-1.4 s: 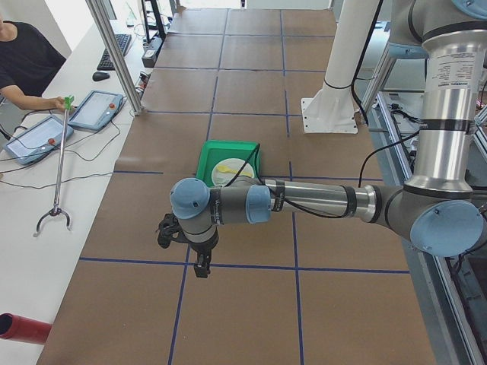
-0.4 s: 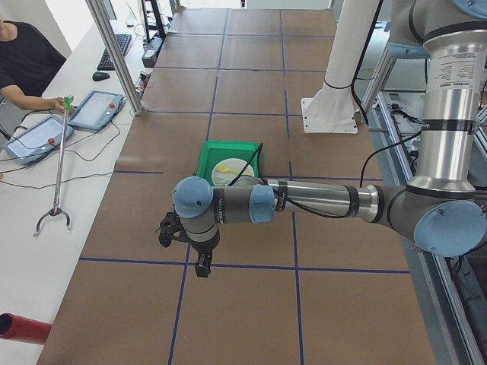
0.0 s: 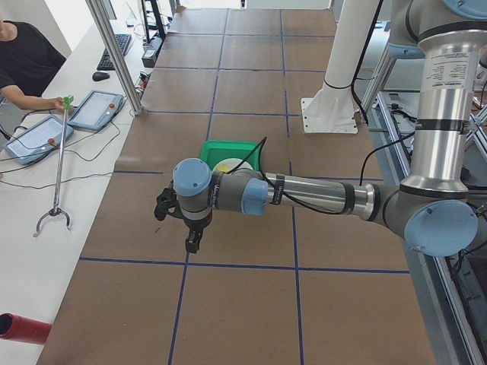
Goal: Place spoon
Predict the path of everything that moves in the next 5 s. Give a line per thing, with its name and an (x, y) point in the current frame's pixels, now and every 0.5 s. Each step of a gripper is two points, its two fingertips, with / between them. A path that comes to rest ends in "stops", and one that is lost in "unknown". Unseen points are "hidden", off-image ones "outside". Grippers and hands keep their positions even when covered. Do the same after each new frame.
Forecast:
yellow plastic spoon: (234, 172) (234, 172) (234, 172) (234, 172) (234, 172) (234, 172) (234, 172) (234, 173) (233, 165) (231, 154) (232, 154)
robot's left gripper: (196, 248)/(205, 221) (198, 203)/(206, 183) (209, 175)/(215, 159) (219, 171)/(225, 158) (225, 174)/(231, 162) (228, 176)/(234, 165) (231, 176)/(235, 166) (234, 175)/(235, 172) (234, 168)/(235, 166) (232, 156)/(233, 154) (234, 157)/(234, 154)

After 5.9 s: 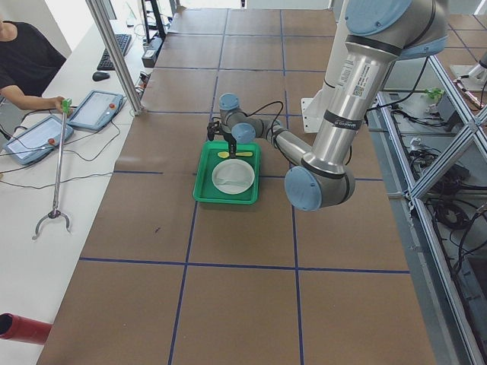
robot's left gripper: (234, 158)/(234, 152) (226, 152)/(227, 141) (205, 152)/(207, 141) (189, 188)/(196, 171) (179, 244)/(192, 220) (189, 261)/(199, 234) (199, 263)/(206, 235) (208, 271)/(215, 242) (207, 270)/(215, 242) (207, 266)/(215, 238) (208, 267)/(216, 239)

